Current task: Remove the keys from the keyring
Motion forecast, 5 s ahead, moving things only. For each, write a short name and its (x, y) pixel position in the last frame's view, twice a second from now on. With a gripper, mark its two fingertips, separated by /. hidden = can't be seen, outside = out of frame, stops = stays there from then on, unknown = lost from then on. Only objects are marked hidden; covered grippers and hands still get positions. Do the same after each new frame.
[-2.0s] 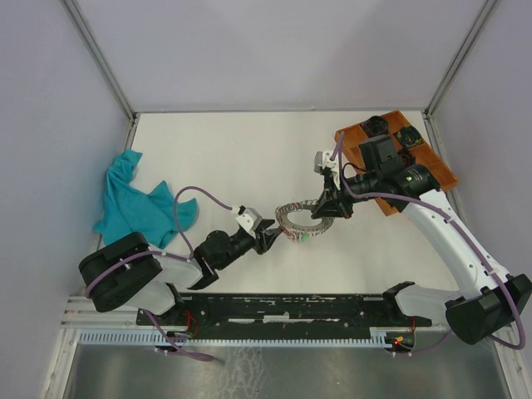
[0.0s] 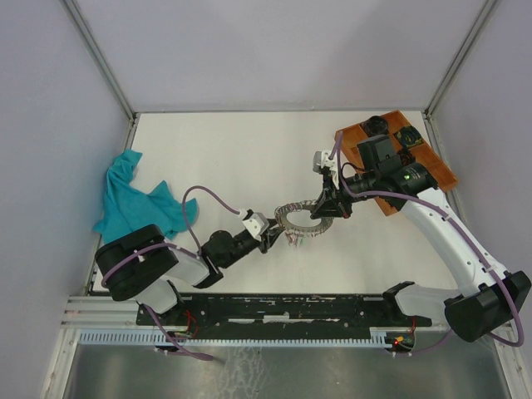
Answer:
large metal keyring with colored keys: (303, 220) (301, 220) (299, 220) (288, 242) (290, 233) (299, 233) (291, 239) (287, 236) (298, 225) (295, 224) (291, 227)
robot's left gripper: (282, 220)/(286, 225) (282, 225)/(282, 225) (281, 233)/(281, 233) (297, 228)/(297, 228) (295, 231)/(295, 231) (292, 240)/(292, 240) (293, 226)/(293, 226) (302, 211)/(302, 211) (302, 209)/(302, 209) (303, 206)/(303, 206) (301, 208)/(302, 204)
robot's right gripper: (311, 213)/(311, 213) (312, 206)/(312, 206) (304, 209)/(307, 203) (313, 204)/(324, 181) (316, 226)/(314, 195) (310, 250)/(299, 219) (311, 246)/(303, 222) (299, 230)/(294, 212) (294, 217)/(293, 211) (297, 212)/(296, 208) (297, 205)/(297, 205)

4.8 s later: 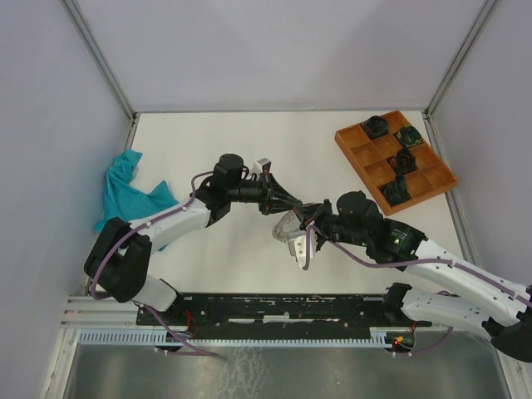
large metal keyring with colored keys: (290, 225) (292, 229) (294, 233) (294, 237) (287, 249) (295, 256) (302, 259) (299, 259) (292, 259) (286, 256) (293, 261)
robot's left gripper: (302, 206)/(302, 206) (300, 212)/(302, 204) (287, 214)/(289, 207) (267, 227)/(273, 240) (279, 215)/(287, 230) (288, 221)/(295, 237) (293, 223)/(298, 234) (299, 230)/(299, 231) (298, 233)/(298, 233) (297, 236)/(297, 236) (298, 238)/(298, 238)
robot's right gripper: (296, 209)/(296, 209) (299, 206)/(299, 206) (303, 207)/(303, 207) (298, 218)/(298, 218) (297, 227)/(297, 227) (297, 229)/(297, 229) (296, 230)/(296, 230) (296, 228)/(296, 228) (296, 236)/(293, 218) (293, 238)/(291, 224) (292, 237)/(292, 234)

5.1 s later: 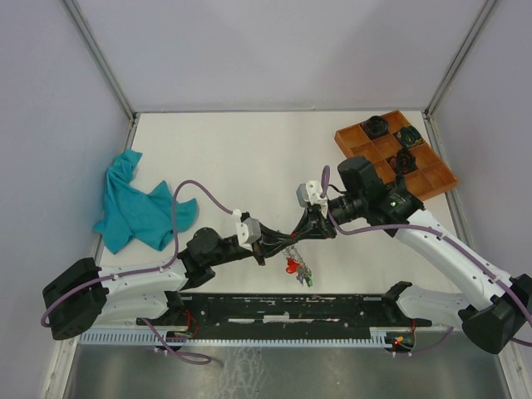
large metal keyring with colored keys: (295, 263) (293, 259) (287, 258) (289, 263) (296, 266) (296, 264) (291, 264) (287, 260) (281, 249) (279, 236) (277, 225)
robot's left gripper: (298, 238)/(298, 238) (297, 238)/(297, 238) (297, 239)/(297, 239) (297, 240)/(297, 240) (297, 240)/(297, 240) (296, 238)/(297, 239) (291, 232)/(293, 239) (278, 228)/(284, 241) (261, 223)/(268, 231) (270, 218)/(275, 222) (275, 210)/(279, 211)
robot's right gripper: (292, 238)/(292, 235) (293, 243)/(290, 233) (297, 254)/(289, 223) (295, 244)/(292, 233) (293, 238)/(293, 238) (293, 236)/(293, 236) (291, 234)/(291, 234) (290, 233)/(290, 233) (285, 220)/(285, 220) (285, 200)/(285, 200) (285, 196)/(285, 196)

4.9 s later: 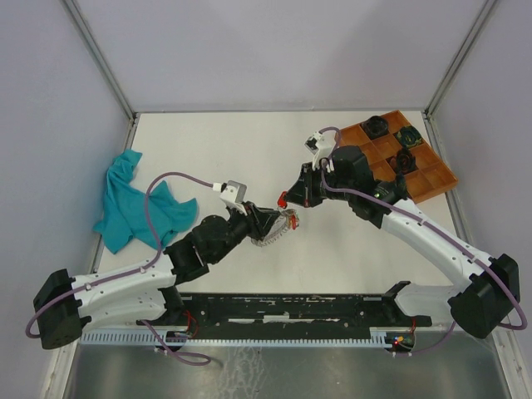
large metal keyring with colored keys: (276, 227) (284, 216) (287, 217) (287, 217) (288, 217) (288, 217) (284, 218) (280, 217) (280, 217) (284, 216) (287, 215)
robot's left gripper: (274, 210)/(278, 211) (287, 220)/(292, 222) (280, 205)/(287, 206) (280, 203)/(287, 204) (281, 199)/(283, 200) (282, 199)/(282, 199) (278, 200)/(278, 200) (275, 202)/(275, 202) (274, 204)/(274, 204) (259, 205)/(275, 214) (275, 215)/(281, 221)
robot's right gripper: (285, 196)/(285, 196) (288, 192)/(288, 192) (289, 190)/(289, 190) (289, 188)/(289, 188) (290, 189)/(290, 189) (290, 189)/(290, 189) (292, 188)/(292, 188) (290, 191)/(290, 191) (289, 192)/(289, 192) (293, 194)/(293, 194) (294, 193)/(294, 193)

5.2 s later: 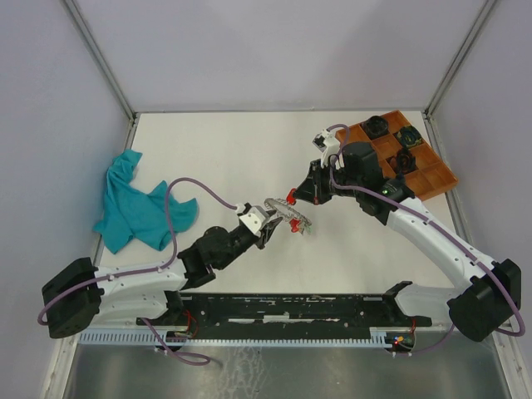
large metal keyring with colored keys: (288, 214) (288, 218) (290, 221) (291, 221) (288, 217) (286, 215) (285, 215) (283, 215) (280, 215) (275, 215) (283, 227)
robot's left gripper: (277, 211)/(282, 216) (282, 209)/(286, 213) (286, 205)/(290, 209) (286, 205)/(288, 207) (287, 204)/(290, 206) (288, 205)/(289, 207) (288, 206)/(288, 206) (282, 206)/(282, 206) (279, 204)/(279, 204) (277, 201)/(277, 201) (284, 217)/(284, 217)
robot's right gripper: (294, 193)/(294, 193) (294, 194)/(294, 194) (294, 194)/(294, 194) (293, 194)/(293, 194) (293, 194)/(293, 194) (293, 194)/(293, 194) (293, 194)/(293, 194) (295, 190)/(295, 190) (291, 192)/(292, 192) (292, 200)/(302, 188) (295, 225)/(292, 214)

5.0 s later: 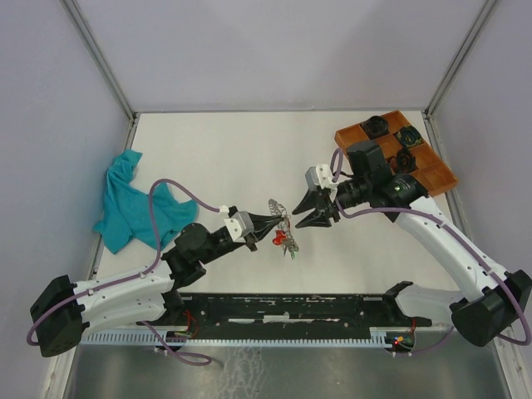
large metal keyring with colored keys: (283, 227) (283, 231) (283, 232) (284, 233) (286, 235) (295, 236) (307, 238) (306, 241) stops
robot's left gripper: (283, 217)/(283, 217) (285, 223)/(285, 223) (285, 223)/(285, 223) (285, 223)/(285, 223) (282, 219)/(284, 224) (275, 220)/(280, 232) (291, 223)/(294, 231) (298, 223)/(301, 229) (302, 226)/(305, 231) (306, 229)/(307, 233) (308, 231)/(308, 233)
robot's right gripper: (296, 224)/(293, 213) (292, 221)/(292, 218) (291, 224)/(290, 220) (287, 226)/(287, 223) (287, 223)/(287, 223) (298, 228)/(298, 228) (310, 227)/(310, 227) stops

